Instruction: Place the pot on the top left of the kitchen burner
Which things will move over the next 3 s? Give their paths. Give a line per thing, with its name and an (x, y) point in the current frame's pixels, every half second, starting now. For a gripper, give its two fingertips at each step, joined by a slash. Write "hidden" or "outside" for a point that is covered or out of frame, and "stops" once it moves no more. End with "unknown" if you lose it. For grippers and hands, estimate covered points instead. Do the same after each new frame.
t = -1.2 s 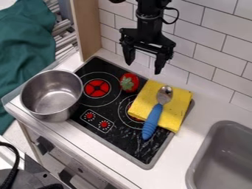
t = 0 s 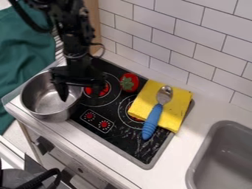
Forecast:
silver metal pot: (52, 95) (51, 95) (51, 88) (73, 61) (91, 59) (98, 62) (99, 62)
black robot gripper: (64, 101)/(95, 103) (66, 103)/(85, 105) (75, 95)/(82, 97) (95, 67)/(101, 70) (110, 62)/(116, 65) (110, 59)/(124, 63) (109, 57)/(134, 65)

